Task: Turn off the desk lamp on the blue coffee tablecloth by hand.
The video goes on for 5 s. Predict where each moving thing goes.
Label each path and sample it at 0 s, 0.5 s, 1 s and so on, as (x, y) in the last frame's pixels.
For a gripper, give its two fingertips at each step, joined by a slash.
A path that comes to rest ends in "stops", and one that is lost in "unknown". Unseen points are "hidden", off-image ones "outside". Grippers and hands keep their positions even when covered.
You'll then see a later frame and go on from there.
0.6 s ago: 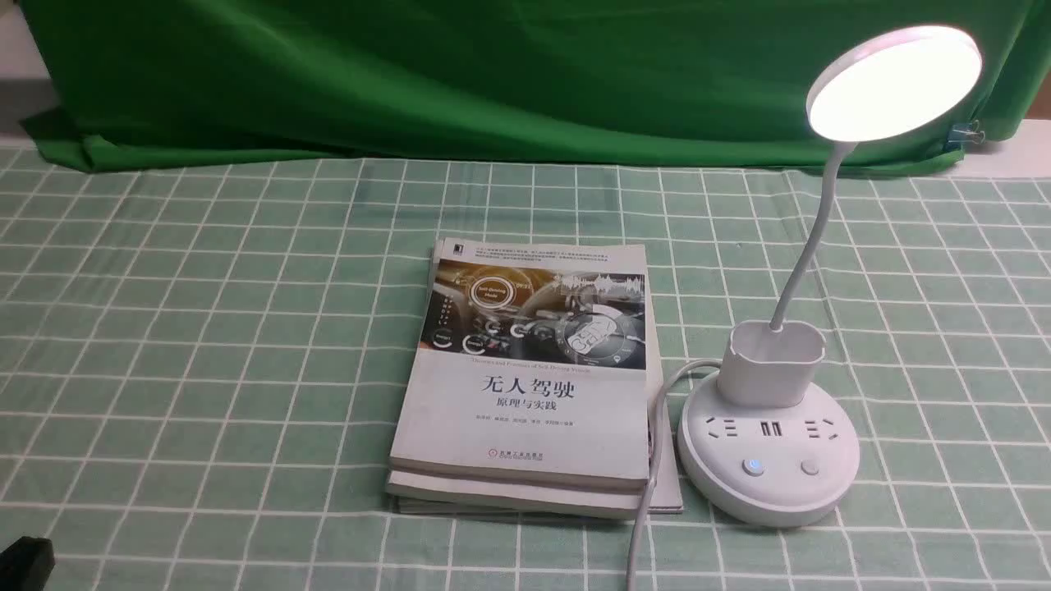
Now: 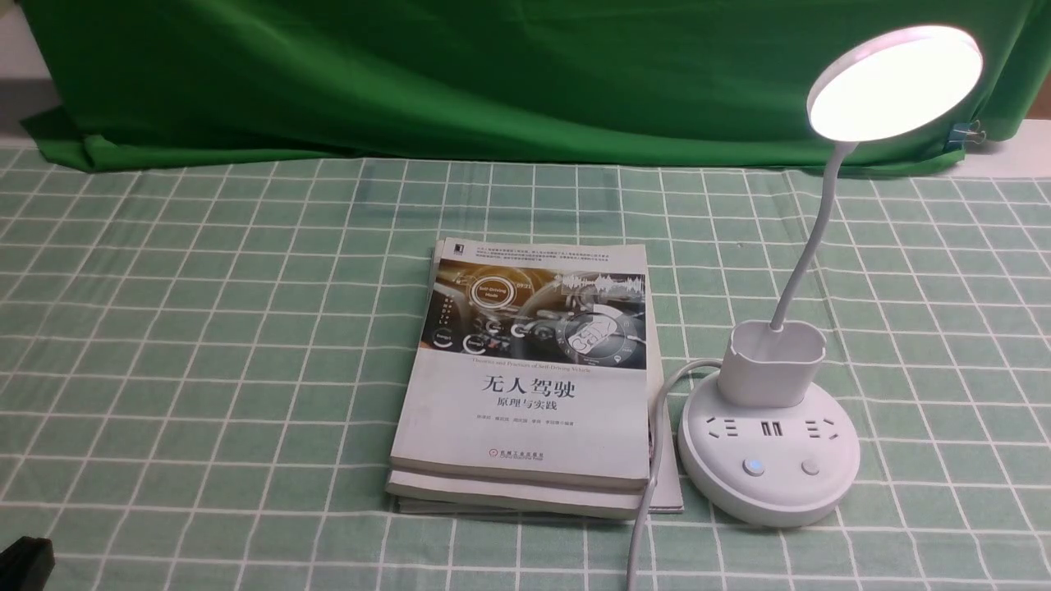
robot's right gripper: outside outside outside (938, 448)/(944, 447) (816, 445)/(821, 443) (806, 460)/(811, 459) (808, 439)/(813, 438) (808, 447)/(813, 446) (908, 464)/(914, 463) (946, 510)/(958, 509) outside

